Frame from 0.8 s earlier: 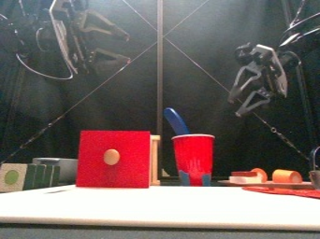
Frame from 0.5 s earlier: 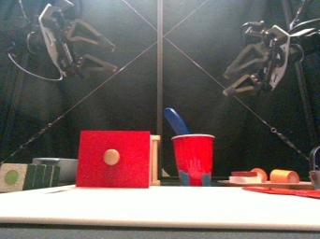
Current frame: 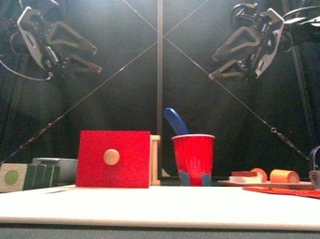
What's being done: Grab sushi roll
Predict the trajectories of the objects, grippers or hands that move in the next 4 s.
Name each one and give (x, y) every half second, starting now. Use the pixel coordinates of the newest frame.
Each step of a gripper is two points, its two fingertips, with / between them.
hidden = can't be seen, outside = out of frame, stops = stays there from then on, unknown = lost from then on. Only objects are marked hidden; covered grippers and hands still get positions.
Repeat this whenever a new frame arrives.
green and white sushi roll piece: (17, 177) (17, 177) (17, 177) (17, 177) (17, 177) (17, 177) (17, 177) (15, 177) (9, 177)
left gripper: (95, 51)/(100, 70) (103, 61)/(106, 78) (111, 71)/(111, 86) (105, 84)/(101, 97) (84, 105)/(70, 116) (62, 134)/(37, 142) (53, 157)/(23, 164) (47, 169)/(18, 170) (36, 183)/(15, 182)
right gripper: (214, 58)/(210, 77) (213, 65)/(209, 82) (211, 72)/(208, 87) (211, 77)/(209, 92) (213, 83)/(211, 98) (216, 92)/(215, 105) (220, 101)/(219, 113) (222, 105)/(221, 117) (223, 106)/(222, 118)

